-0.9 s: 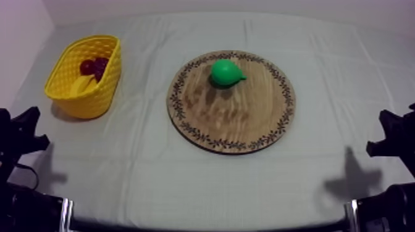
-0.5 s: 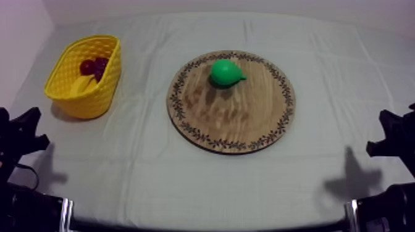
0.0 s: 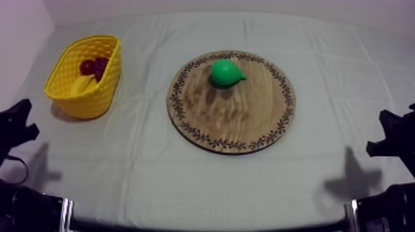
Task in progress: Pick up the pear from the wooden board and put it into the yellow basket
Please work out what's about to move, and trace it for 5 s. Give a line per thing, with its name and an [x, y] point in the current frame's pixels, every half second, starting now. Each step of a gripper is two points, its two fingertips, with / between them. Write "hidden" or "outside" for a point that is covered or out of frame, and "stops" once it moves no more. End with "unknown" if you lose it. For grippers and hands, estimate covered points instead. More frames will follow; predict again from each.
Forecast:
robot's left gripper: [32, 107]/[32, 107] [14, 52]/[14, 52] outside outside outside [206, 6]/[206, 7] outside/[209, 15] [183, 1]/[208, 35] [194, 26]/[216, 59] [208, 52]/[227, 84] [213, 58]/[229, 87]

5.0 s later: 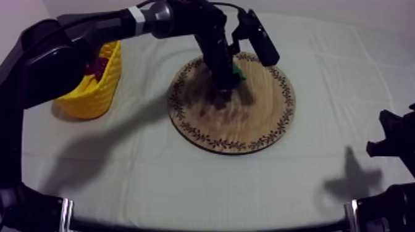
green pear: [226, 73] [225, 70] [204, 48] [143, 32] [94, 30] [83, 51] [83, 69] [86, 83] [87, 91] stops
robot's left gripper: [213, 58]/[229, 87] [216, 59]/[228, 80] [199, 43]/[212, 62] [133, 24]/[151, 40] [80, 22]/[101, 30] [71, 52]/[91, 56] [74, 59]/[94, 63] [68, 52]/[99, 57] [63, 42]/[92, 45] [50, 26]/[55, 27] [35, 68]/[36, 68]

